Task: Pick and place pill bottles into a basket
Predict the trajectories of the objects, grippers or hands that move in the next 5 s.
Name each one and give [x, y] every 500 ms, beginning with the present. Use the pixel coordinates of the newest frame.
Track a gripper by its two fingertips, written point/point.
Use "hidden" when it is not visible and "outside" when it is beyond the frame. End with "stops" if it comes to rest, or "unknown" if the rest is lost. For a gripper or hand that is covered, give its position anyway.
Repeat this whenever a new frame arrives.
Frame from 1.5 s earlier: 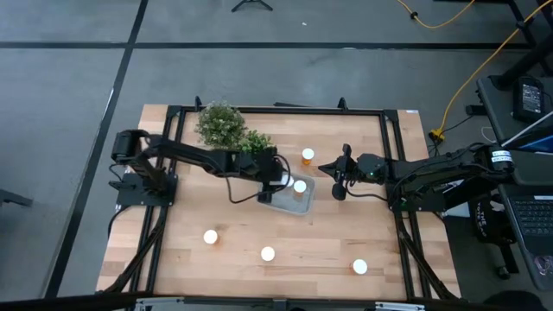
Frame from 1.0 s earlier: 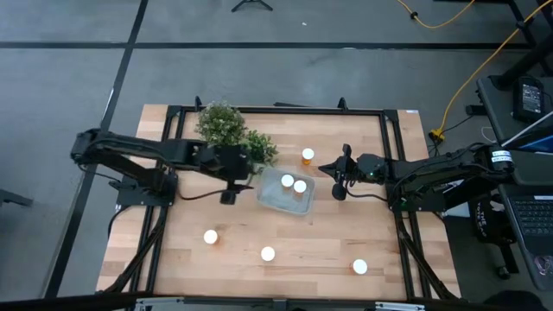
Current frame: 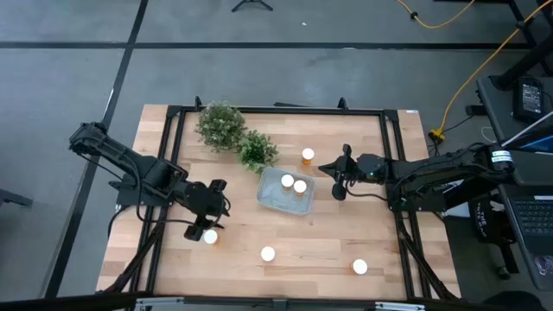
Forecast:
robot's left gripper: [229, 216]/[224, 227] [232, 214]/[226, 232] [216, 220]/[211, 237] [202, 223]/[200, 239] [195, 220]/[192, 237] [194, 222]/[191, 238] [196, 218]/[194, 236] [197, 222]/[196, 241] [198, 224]/[200, 243] [200, 228]/[202, 247] [206, 226]/[207, 244]
robot's right gripper: [318, 168]/[319, 168] [318, 172]/[318, 172] [317, 177]/[317, 176] [317, 183]/[317, 183] stops

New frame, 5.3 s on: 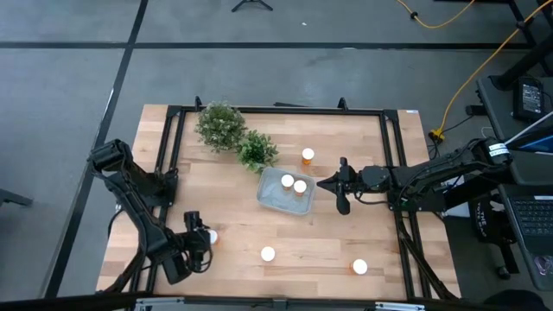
orange pill bottle with white cap: [212, 237] [212, 237] [212, 238] [212, 238] [213, 238] [215, 235] [226, 216] [242, 203] [259, 190] [270, 177] [272, 175]
robot's left gripper: [210, 228]/[211, 246] [211, 229]/[212, 247] [212, 230]/[212, 246] [212, 231]/[212, 245] [214, 230]/[214, 243] [214, 229]/[214, 242] [225, 207]/[225, 221] [240, 196]/[240, 209] [259, 182]/[259, 195] [270, 168]/[270, 180] [271, 164]/[271, 177]

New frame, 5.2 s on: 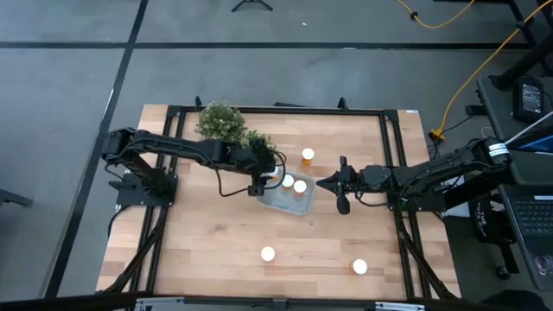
robot's left gripper: [272, 164]/[272, 177] [273, 170]/[272, 182] [275, 171]/[275, 183] [275, 172]/[275, 184] [275, 169]/[275, 182] [275, 168]/[275, 182] [272, 171]/[270, 185] [247, 171]/[247, 182] [239, 184]/[239, 186] [236, 167]/[236, 167] [236, 162]/[236, 162]
robot's right gripper: [316, 184]/[316, 183] [317, 186]/[317, 185] [317, 186]/[317, 185] [317, 186]/[317, 185] [317, 186]/[317, 185] [317, 186]/[317, 185] [317, 186]/[317, 185] [318, 186]/[318, 185] [318, 181]/[318, 180] [326, 162]/[326, 161] [328, 161]/[329, 160]

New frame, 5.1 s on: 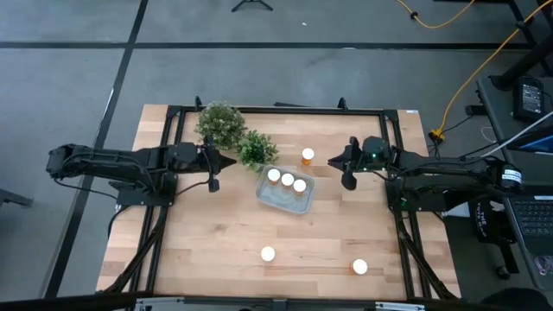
robot's right gripper: [328, 164]/[328, 161] [326, 172]/[328, 161] [317, 169]/[321, 155] [311, 168]/[315, 155] [305, 169]/[308, 155] [306, 168]/[309, 156] [306, 167]/[308, 157] [306, 166]/[308, 158] [307, 166]/[308, 157] [309, 163]/[310, 154] [313, 154]/[315, 145]

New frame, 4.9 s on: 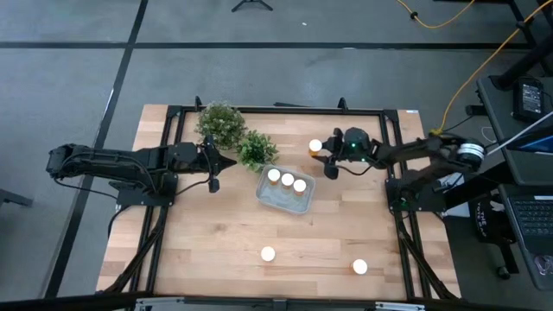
orange pill bottle with white cap: [314, 148] [312, 154] [309, 161] [307, 167] stops
robot's left gripper: [237, 163]/[237, 163] [237, 162]/[237, 163] [238, 160]/[239, 168] [240, 160]/[240, 174] [251, 160]/[251, 176] [269, 159]/[270, 175] [284, 153]/[286, 170] [288, 154]/[289, 170] [295, 155]/[295, 171] [299, 155]/[299, 172] [302, 156]/[302, 172]
robot's right gripper: [312, 157]/[314, 148] [313, 158]/[314, 148] [307, 171]/[307, 161] [306, 176]/[306, 166] stops

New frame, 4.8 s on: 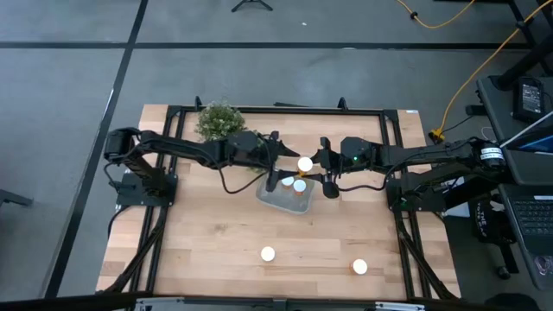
orange pill bottle with white cap: [304, 167] [304, 167] [304, 167] [304, 166] [304, 165] [299, 164] [296, 163] stops

